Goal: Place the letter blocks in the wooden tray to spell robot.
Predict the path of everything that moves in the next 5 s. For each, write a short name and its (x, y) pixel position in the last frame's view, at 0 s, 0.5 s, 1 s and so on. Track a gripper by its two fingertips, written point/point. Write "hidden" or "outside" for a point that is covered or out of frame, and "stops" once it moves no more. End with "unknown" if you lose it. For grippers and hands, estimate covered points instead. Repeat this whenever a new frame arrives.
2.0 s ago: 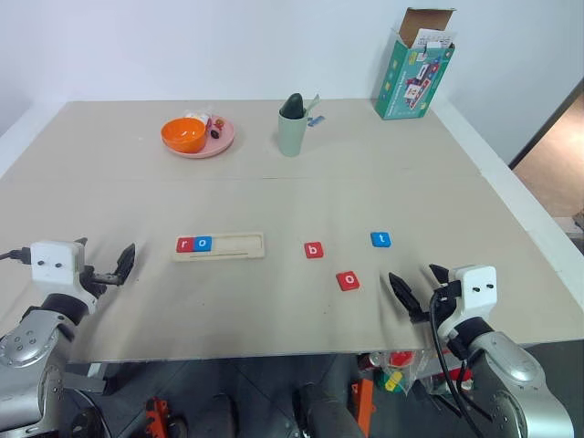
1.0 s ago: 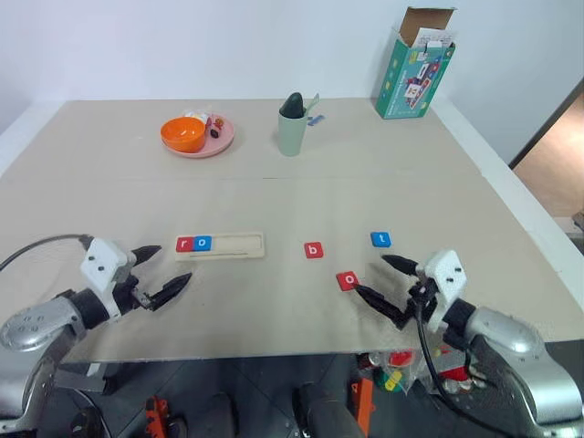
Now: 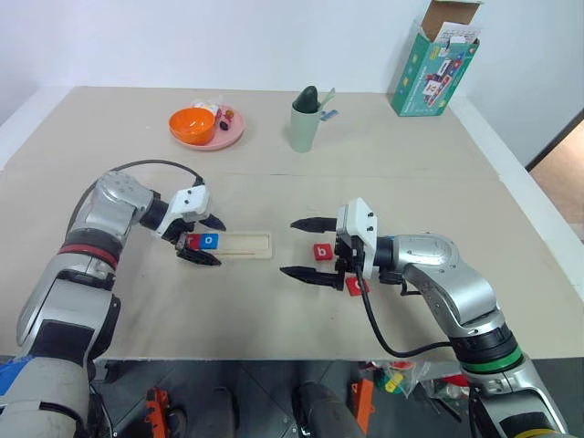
wooden tray: (226, 245) (226, 244) (225, 244) (225, 241) (225, 238) (226, 237) (226, 237) (226, 237) (228, 238) (234, 251) (262, 268)
red letter r block: (192, 242) (191, 244) (189, 247) (190, 245) (192, 244) (192, 244) (192, 244) (192, 243) (195, 242) (199, 250) (227, 260)
blue letter o block: (209, 241) (209, 242) (207, 244) (208, 241) (208, 239) (208, 239) (209, 239) (209, 239) (212, 238) (216, 249) (245, 263)
left gripper: (226, 230)/(222, 264) (224, 232)/(221, 259) (221, 235)/(221, 252) (221, 229)/(220, 254) (221, 224)/(220, 255) (219, 218)/(223, 247) (218, 223)/(224, 252) (218, 225)/(225, 253) (218, 228)/(225, 254) (226, 237)/(226, 267) (257, 252)/(250, 284)
right gripper: (290, 224)/(279, 268) (295, 230)/(283, 272) (299, 235)/(287, 276) stops

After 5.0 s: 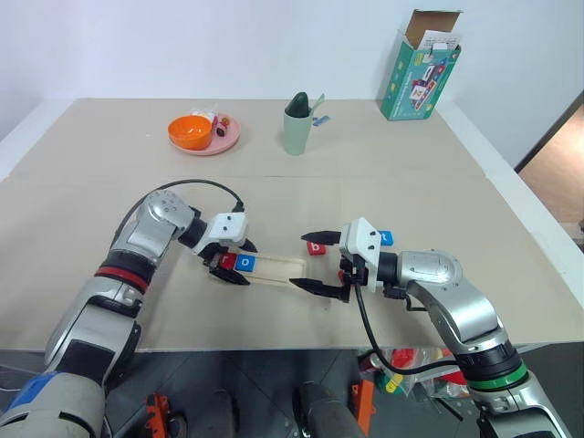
red letter b block: (315, 247) (315, 247) (314, 247) (313, 247) (312, 246) (311, 245) (305, 247) (284, 268) (275, 271) (269, 268) (267, 267)
left gripper: (257, 252)/(250, 284) (265, 256)/(262, 289) (260, 250)/(262, 286) (254, 242)/(263, 282) (251, 244)/(268, 285) (244, 250)/(267, 286) (242, 254)/(266, 290) (219, 257)/(247, 286) (212, 259)/(242, 287) (218, 260)/(247, 290) (220, 261)/(250, 291)
right gripper: (300, 237)/(288, 279) (301, 237)/(288, 278) (309, 231)/(298, 270) (320, 223)/(311, 259) (320, 225)/(314, 257) (313, 235)/(309, 253) (309, 239)/(305, 255) (286, 258)/(285, 278) (277, 261)/(276, 280) (271, 258)/(269, 277) (269, 257)/(268, 276)

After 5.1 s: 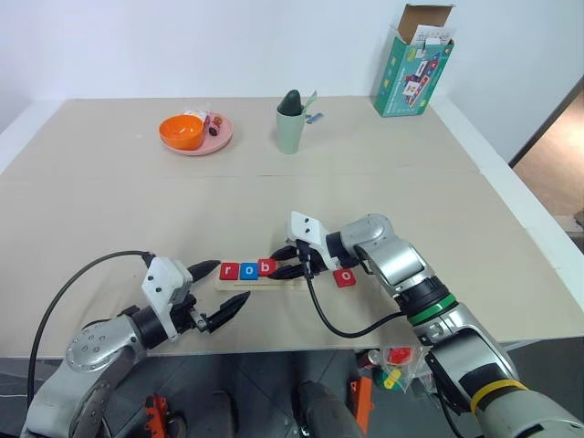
left gripper: (221, 261)/(251, 291) (224, 259)/(254, 290) (224, 259)/(254, 290) (226, 261)/(255, 292) (227, 260)/(257, 292) (229, 259)/(257, 291) (229, 259)/(257, 291) (236, 263)/(261, 299) (244, 267)/(267, 309) (253, 272)/(272, 318) (251, 275)/(272, 319)
right gripper: (269, 257)/(267, 276) (268, 258)/(266, 277) (266, 258)/(265, 278) (266, 254)/(264, 288) (265, 249)/(262, 272) (263, 242)/(262, 245) (264, 259)/(263, 263) (285, 259)/(285, 273) (311, 258)/(313, 284) (338, 256)/(340, 296) (337, 260)/(343, 294)

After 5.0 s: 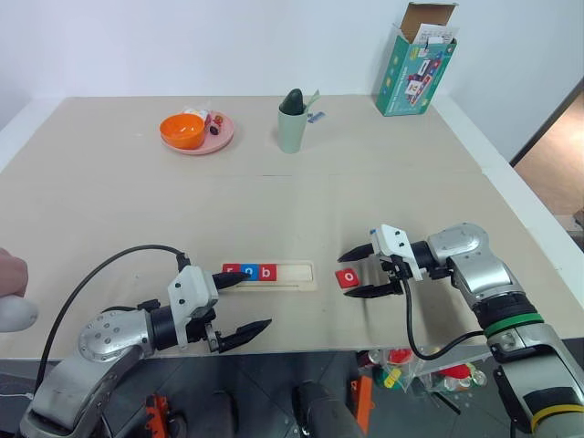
red letter o block: (347, 278) (349, 276) (303, 257) (287, 269) (289, 269) (289, 270) (288, 271) stops
left gripper: (251, 275)/(272, 319) (251, 272)/(272, 317) (236, 263)/(261, 299) (229, 262)/(255, 297) (228, 262)/(255, 297) (229, 262)/(255, 298) (229, 263)/(255, 298) (229, 263)/(255, 299) (232, 264)/(257, 301) (245, 265)/(264, 310) (247, 269)/(264, 314)
right gripper: (337, 260)/(343, 294) (340, 266)/(343, 286) (297, 246)/(294, 267) (280, 259)/(278, 279) (282, 259)/(281, 279) (282, 260)/(280, 279) (280, 261)/(278, 280) (279, 254)/(275, 277) (308, 221)/(294, 251) (398, 197)/(369, 206) (389, 215)/(365, 225)

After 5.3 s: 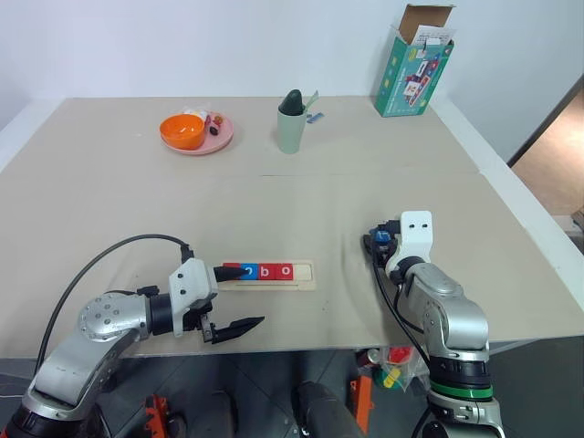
blue letter t block: (381, 235) (357, 254) (342, 265) (339, 266) (339, 266) (336, 264) (319, 256) (306, 269) (302, 270) stops
right gripper: (384, 225)/(363, 236) (360, 245)/(346, 254) (349, 254)/(328, 263) (357, 238)/(330, 250) (341, 248)/(332, 267) (331, 253)/(331, 275) (315, 246)/(314, 267) (302, 260)/(301, 279) (297, 261)/(296, 280) stops

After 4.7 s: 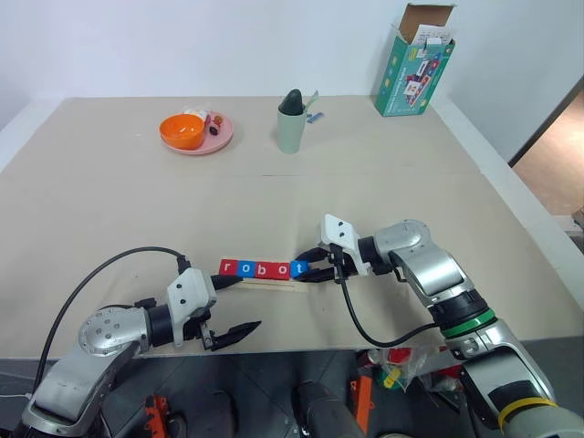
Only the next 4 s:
right gripper: (295, 259)/(293, 279) (295, 260)/(293, 280) (295, 258)/(293, 285) (298, 251)/(294, 282) (301, 263)/(300, 271) (303, 273)/(302, 277) (301, 271)/(300, 276) (300, 276)/(299, 280) (299, 280)/(298, 284)

